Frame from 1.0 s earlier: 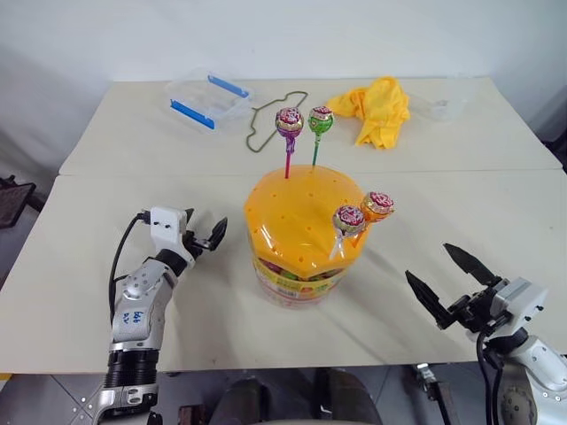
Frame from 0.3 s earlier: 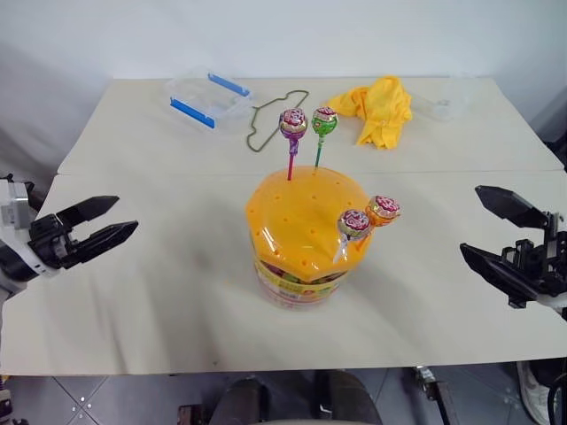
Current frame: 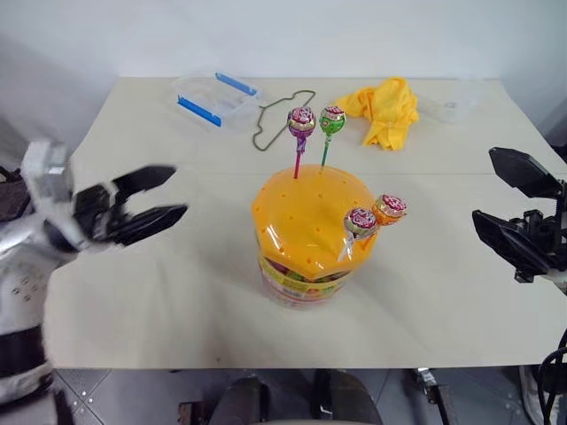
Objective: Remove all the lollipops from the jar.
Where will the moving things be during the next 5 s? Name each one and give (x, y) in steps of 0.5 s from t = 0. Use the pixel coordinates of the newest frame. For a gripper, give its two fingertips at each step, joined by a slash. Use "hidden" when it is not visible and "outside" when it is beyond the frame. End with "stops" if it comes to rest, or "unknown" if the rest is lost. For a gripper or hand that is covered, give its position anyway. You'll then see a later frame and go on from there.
purple lollipop: (300, 136) (291, 135) (283, 101) (209, 130) (142, 219) (142, 259) (144, 251) stops
orange lollipop: (384, 217) (376, 214) (379, 221) (377, 220) (375, 219) (373, 218) (368, 219) (366, 219) (439, 152) (478, 164) (474, 231)
pink lollipop with white stick: (357, 230) (348, 228) (353, 235) (350, 234) (348, 235) (349, 234) (344, 236) (341, 236) (345, 235) (353, 236) (347, 234)
green lollipop: (330, 131) (321, 130) (321, 134) (317, 133) (313, 134) (313, 133) (307, 133) (304, 135) (309, 134) (312, 133) (306, 132)
left gripper: (176, 168)/(188, 207) (291, 146)/(299, 182) (291, 116)/(295, 120) (206, 150)/(213, 154) (118, 244)/(130, 250) (84, 234)/(97, 257) (155, 221)/(159, 267) (179, 239)/(179, 290) (181, 235)/(180, 288) stops
right gripper: (490, 151)/(472, 212) (502, 166)/(484, 220) (509, 175)/(487, 228) (484, 194)/(470, 248) (454, 219)/(448, 272) (443, 211)/(443, 270) (371, 196)/(380, 259) (344, 202)/(350, 262) (406, 159)/(406, 180) (455, 173)/(451, 180) (471, 220)/(464, 234)

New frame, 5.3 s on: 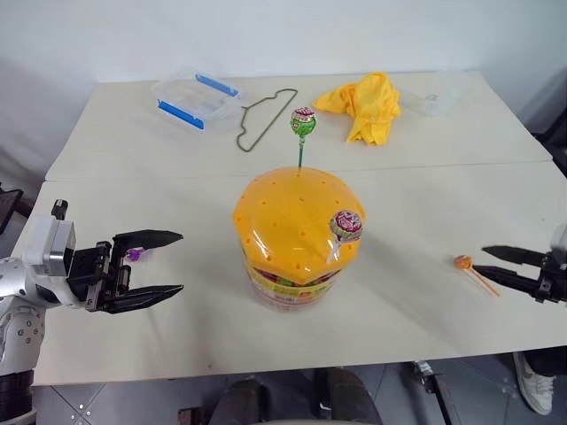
pink lollipop with white stick: (343, 233) (354, 238) (354, 236) (394, 198) (461, 211) (473, 246) (476, 262) (475, 261) (477, 260) (479, 262) (470, 258)
green lollipop: (303, 132) (312, 133) (313, 132) (315, 132) (312, 132) (309, 131) (313, 131) (313, 129) (307, 127) (460, 120) (490, 244)
left gripper: (183, 236)/(183, 287) (161, 224)/(159, 272) (165, 217)/(166, 268) (180, 212)/(181, 267) (198, 231)/(195, 286) (201, 229)/(199, 285) (169, 201)/(171, 251) (149, 193)/(154, 241) (152, 205)/(159, 253) (185, 216)/(188, 279) (188, 219)/(183, 282)
right gripper: (481, 249)/(471, 267) (386, 210)/(392, 248) (333, 239)/(345, 280) (356, 213)/(360, 229) (452, 220)/(449, 226) (485, 229)/(471, 251) (424, 168)/(413, 205) (338, 133)/(330, 166) (299, 141)/(298, 145) (453, 131)/(450, 135) (494, 240)/(485, 251)

